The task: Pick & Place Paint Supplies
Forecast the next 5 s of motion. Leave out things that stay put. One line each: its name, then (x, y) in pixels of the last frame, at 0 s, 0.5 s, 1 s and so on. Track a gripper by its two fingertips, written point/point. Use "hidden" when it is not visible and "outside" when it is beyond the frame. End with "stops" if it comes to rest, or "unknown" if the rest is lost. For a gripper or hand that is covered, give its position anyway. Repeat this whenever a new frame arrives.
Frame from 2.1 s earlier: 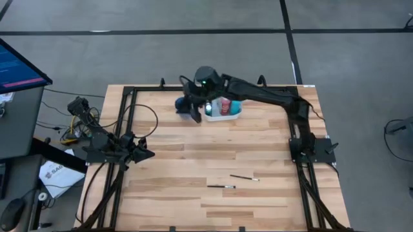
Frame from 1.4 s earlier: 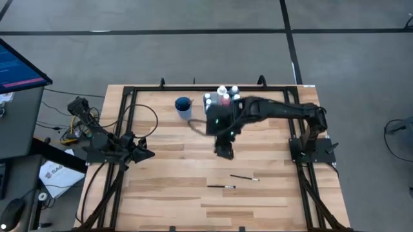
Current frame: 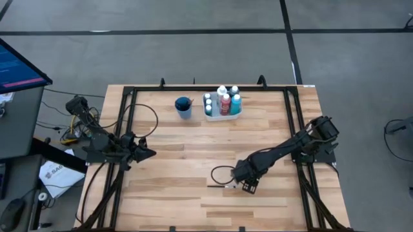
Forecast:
thin black paintbrush with pale bristles: hidden hidden hidden (245, 177) (245, 177) (242, 176) (237, 174) (232, 172) (225, 176) (222, 178) (221, 178)
robot's left gripper: (155, 154)/(155, 154) (155, 154)/(155, 154) (155, 154)/(155, 154) (155, 152)/(155, 152) (155, 139)/(155, 140) (161, 139)/(160, 142) (161, 139)/(159, 142) (162, 140)/(160, 143) (180, 148)/(180, 153) (205, 158)/(204, 163) (221, 168)/(218, 175)
robot's right gripper: (252, 181)/(254, 175) (254, 177)/(254, 176) (251, 174)/(251, 174) (250, 173)/(250, 173) (250, 175)/(251, 173) (248, 176)/(251, 170) (249, 172)/(249, 171) (243, 169)/(243, 169) (237, 164)/(237, 164) (234, 172)/(234, 172) (249, 173)/(249, 173)

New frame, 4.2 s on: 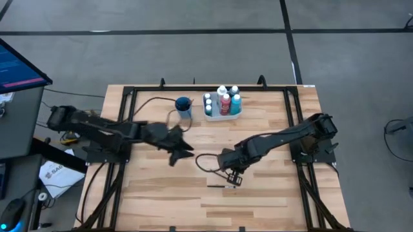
thin black paintbrush with pale bristles: (223, 177) (222, 178) (221, 178) (221, 178) (221, 178) (221, 178) (220, 174) (209, 143) (198, 117) (192, 105) (188, 99)
robot's left gripper: (191, 151)/(192, 155) (209, 163)/(207, 169) (227, 174)/(223, 181) (230, 177)/(228, 184) (231, 179)/(228, 186) (230, 179)/(228, 185) (227, 178)/(227, 179) (229, 155)/(229, 155) (195, 97)/(195, 97) (188, 89)/(188, 89) (192, 95)/(192, 95)
robot's right gripper: (236, 168)/(236, 168) (242, 173)/(242, 173) (249, 176)/(249, 176) (251, 178)/(251, 178) (251, 175)/(251, 175) (251, 174)/(251, 174) (252, 173)/(252, 173) (251, 170)/(251, 170) (248, 164)/(248, 164) (248, 161)/(248, 161) (249, 160)/(249, 160)

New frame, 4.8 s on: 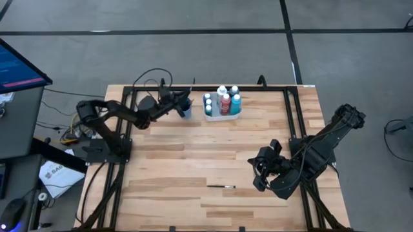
thin black paintbrush with pale bristles: (188, 97) (187, 101) (186, 104) stops
black paintbrush with dark bristles: (221, 186) (221, 186) (221, 186) (221, 186) (221, 186) (221, 186) (220, 183) (217, 176) (215, 170) (215, 167) (216, 165)
robot's left gripper: (190, 91)/(190, 91) (192, 95)/(192, 95) (195, 101)/(196, 105) (198, 150)/(198, 156) (203, 159)/(203, 165) (191, 165)/(189, 172) (182, 164)/(179, 170) (183, 162)/(181, 169) (196, 152)/(197, 158) (222, 160)/(222, 166) (224, 163)/(225, 169)
robot's right gripper: (248, 161)/(248, 161) (249, 157)/(249, 157) (249, 155)/(249, 155) (254, 158)/(254, 158) (246, 176)/(246, 176) (236, 195)/(236, 195) (226, 186)/(226, 186) (215, 179)/(215, 179) (233, 181)/(233, 181) (243, 185)/(243, 185) (244, 187)/(244, 187)

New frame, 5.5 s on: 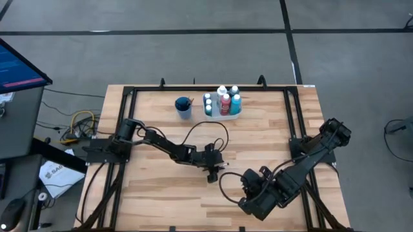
black paintbrush with dark bristles: (216, 165) (206, 143) (196, 120) (187, 98) (188, 100) (188, 102) stops
robot's left gripper: (223, 162)/(224, 167) (222, 166)/(222, 166) (216, 143)/(216, 143) (192, 96)/(192, 96) (194, 93)/(194, 93) (195, 95)/(195, 95) (194, 95)/(196, 98) (177, 101)/(177, 101) (154, 105)/(154, 105) (158, 117)/(158, 117) (147, 126)/(147, 126)
robot's right gripper: (243, 189)/(243, 189) (244, 189)/(244, 189) (242, 186)/(242, 186) (240, 181)/(240, 181) (240, 180)/(240, 180) (240, 179)/(240, 179) (240, 179)/(240, 179) (232, 166)/(232, 166) (264, 122)/(264, 122) (281, 121)/(281, 121) (273, 142)/(273, 142)

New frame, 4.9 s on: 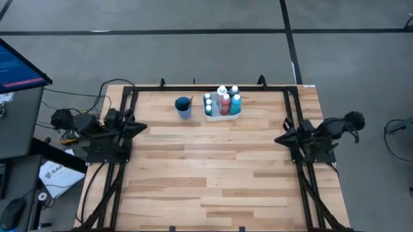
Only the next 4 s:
robot's left gripper: (148, 126)/(148, 126) (153, 132)/(153, 132) (159, 143)/(159, 143) stops
robot's right gripper: (275, 140)/(275, 140) (265, 145)/(265, 145) (261, 145)/(261, 145) (260, 138)/(260, 138) stops

